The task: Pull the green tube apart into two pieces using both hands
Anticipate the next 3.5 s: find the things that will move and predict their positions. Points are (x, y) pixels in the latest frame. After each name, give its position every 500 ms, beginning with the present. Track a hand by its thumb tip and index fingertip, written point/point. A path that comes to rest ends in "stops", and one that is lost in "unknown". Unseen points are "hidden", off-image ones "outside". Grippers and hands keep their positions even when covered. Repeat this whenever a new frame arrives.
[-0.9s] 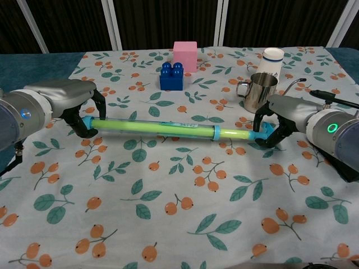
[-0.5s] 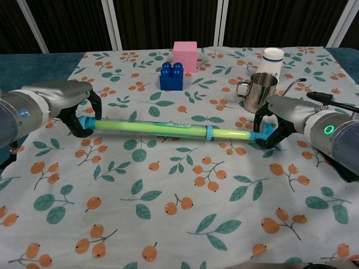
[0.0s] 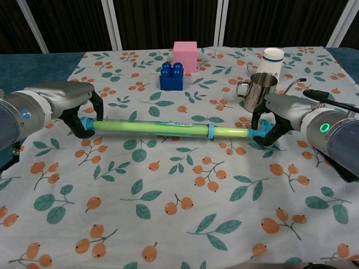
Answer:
green and blue telescoping tube: (173, 129) (172, 126) (169, 119) (168, 112) (172, 108) (176, 109) (178, 123) (179, 132)
left robot hand: (93, 133)/(100, 120) (91, 132)/(99, 119) (73, 127)/(80, 116) (51, 122)/(59, 111) (39, 120)/(47, 109) (40, 120)/(48, 110) (38, 131)/(55, 96) (22, 130)/(43, 72)
right robot hand: (256, 138)/(254, 129) (254, 134)/(252, 123) (269, 126)/(267, 116) (290, 115)/(289, 106) (309, 110)/(308, 100) (320, 111)/(318, 101) (326, 116)/(320, 88) (337, 116)/(327, 67)

